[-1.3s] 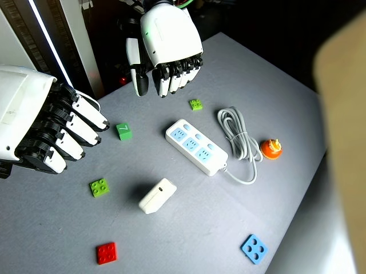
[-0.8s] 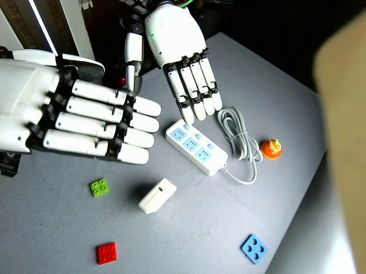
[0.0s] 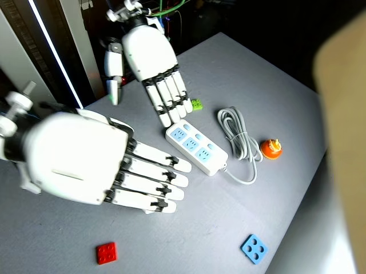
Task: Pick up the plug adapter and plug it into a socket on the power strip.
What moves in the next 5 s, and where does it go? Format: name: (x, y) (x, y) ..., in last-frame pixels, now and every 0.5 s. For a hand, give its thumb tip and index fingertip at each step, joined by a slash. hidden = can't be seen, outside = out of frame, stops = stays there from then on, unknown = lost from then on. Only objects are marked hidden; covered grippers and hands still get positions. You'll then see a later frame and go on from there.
white plug adapter: (157, 196) (157, 196) (157, 196) (157, 196) (157, 196) (157, 196) (156, 195) (154, 194) hidden (170, 171) (174, 157)
left robot hand: (132, 132)/(190, 168) (139, 146)/(193, 179) (145, 159)/(197, 191) (152, 172)/(200, 203) (151, 174)/(196, 203) (153, 175)/(195, 203) (152, 177)/(187, 201) (149, 181)/(176, 199) (155, 168)/(182, 185) (163, 159)/(186, 171) (169, 146)/(190, 156)
right robot hand: (116, 104)/(167, 126) (119, 108)/(168, 129) (123, 113)/(170, 132) (127, 117)/(171, 136) (126, 116)/(169, 136) stops

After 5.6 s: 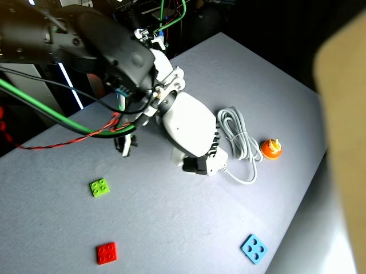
white plug adapter: (185, 148) (198, 149) (204, 149) (204, 149) (204, 150) stops
left robot hand: (180, 139)/(200, 148) (194, 140)/(213, 150) (199, 140)/(218, 150) (199, 140)/(217, 151) (199, 141)/(218, 151) stops

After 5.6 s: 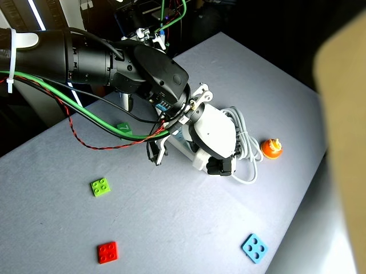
left robot hand: (200, 143)/(219, 152) (200, 143)/(219, 152) (200, 142)/(220, 151) (200, 142)/(220, 152) (198, 143)/(220, 153) (195, 141)/(222, 150) (191, 136)/(226, 144) (187, 132)/(229, 138) (166, 131)/(202, 146) (142, 130)/(168, 158) (127, 130)/(147, 165)
right robot hand: (127, 112)/(169, 132) (126, 112)/(169, 132) (126, 112)/(169, 132) (126, 112)/(169, 132) (127, 112)/(169, 132) (128, 112)/(170, 131) (129, 111)/(171, 130) (130, 111)/(173, 128) (140, 108)/(178, 120) (151, 105)/(184, 111) (158, 103)/(188, 106)

